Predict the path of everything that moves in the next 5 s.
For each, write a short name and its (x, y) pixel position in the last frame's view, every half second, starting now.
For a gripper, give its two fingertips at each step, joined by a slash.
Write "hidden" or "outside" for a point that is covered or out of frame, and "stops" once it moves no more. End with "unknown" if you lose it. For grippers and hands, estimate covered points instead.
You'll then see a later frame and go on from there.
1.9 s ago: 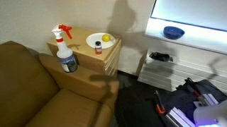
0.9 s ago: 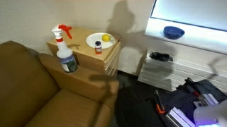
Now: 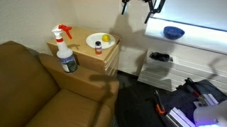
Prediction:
gripper: (144, 21)/(123, 14) (137, 27)/(120, 20) (134, 41)/(121, 35) (132, 42)/(119, 35) (125, 48)/(113, 43) (121, 52)/(110, 49) (125, 56)/(114, 53) (123, 57)/(112, 54) (121, 59)/(111, 55) (120, 61)/(110, 56) (120, 62)/(111, 57)

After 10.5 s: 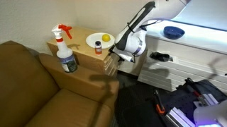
wooden drawer: (95, 50) (95, 50) (96, 50) (99, 51) (112, 55) (128, 59) (130, 59) stops
gripper: (118, 61)/(110, 55) (118, 61)/(110, 56) (118, 61)/(110, 56) (122, 62)/(114, 57) (138, 65)/(128, 61) (162, 70)/(150, 66) (165, 71)/(153, 67) (153, 57)/(141, 52) (133, 41)/(121, 33) (129, 39)/(118, 29) (105, 33)/(94, 19)

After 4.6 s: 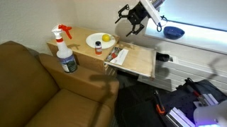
gripper: (127, 36)/(116, 24) (103, 34)/(91, 20) (93, 30)/(82, 13) (74, 29)/(65, 12) (69, 26)/(65, 12) (64, 30)/(63, 18) (63, 39)/(62, 28) (60, 38)/(61, 29) (61, 40)/(63, 32) (61, 40)/(62, 31) (61, 35)/(64, 27)

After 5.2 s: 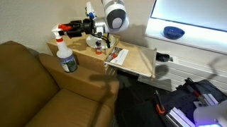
spray bottle with red trigger: (65, 52) (65, 52) (66, 51) (76, 37) (93, 33) (110, 29) (126, 27) (131, 33) (137, 39) (140, 42) (140, 42)
small pill bottle with orange label: (98, 48) (98, 48) (98, 48) (99, 49) (105, 52) (112, 55) (117, 58) stops
gripper: (60, 35)/(62, 28) (57, 33)/(57, 30) (57, 34)/(57, 32) (70, 17)/(70, 14) outside outside (127, 0)/outside (141, 17)/(143, 15) (145, 23)/(148, 21) (145, 25)/(148, 23) (143, 25)/(151, 20)

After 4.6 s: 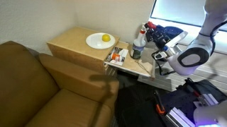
gripper: (145, 25)/(148, 23) (142, 24)/(151, 18) (139, 19)/(149, 8) (143, 7)/outside outside outside outside outside outside outside outside

